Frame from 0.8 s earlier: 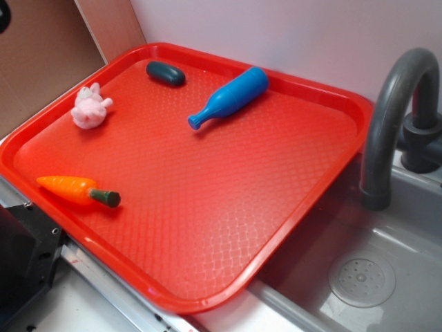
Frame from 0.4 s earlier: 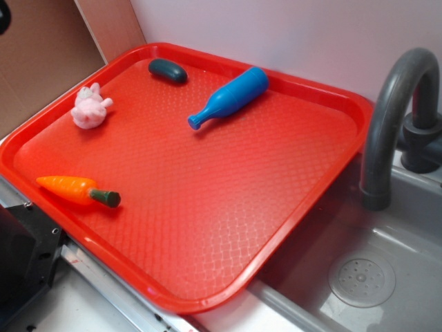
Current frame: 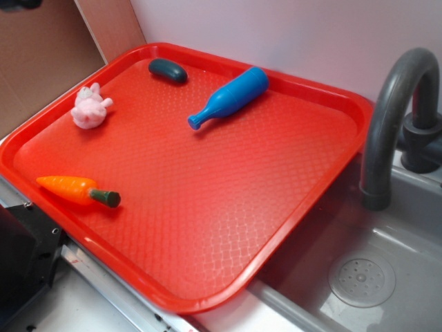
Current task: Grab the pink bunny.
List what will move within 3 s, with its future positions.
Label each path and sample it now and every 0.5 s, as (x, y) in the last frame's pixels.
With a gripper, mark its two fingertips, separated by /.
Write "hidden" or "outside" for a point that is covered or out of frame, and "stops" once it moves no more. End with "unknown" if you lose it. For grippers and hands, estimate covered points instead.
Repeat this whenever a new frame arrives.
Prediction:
pink plush bunny: (90, 107) (90, 107) (90, 107) (87, 109) (85, 110) (74, 83) (55, 38)
robot's right gripper: outside/(27, 2) (21, 30)/(74, 8) (64, 61)/(111, 47) (68, 90)/(113, 81) (76, 107)/(117, 97) (76, 107)/(106, 100) (73, 31)/(103, 25)

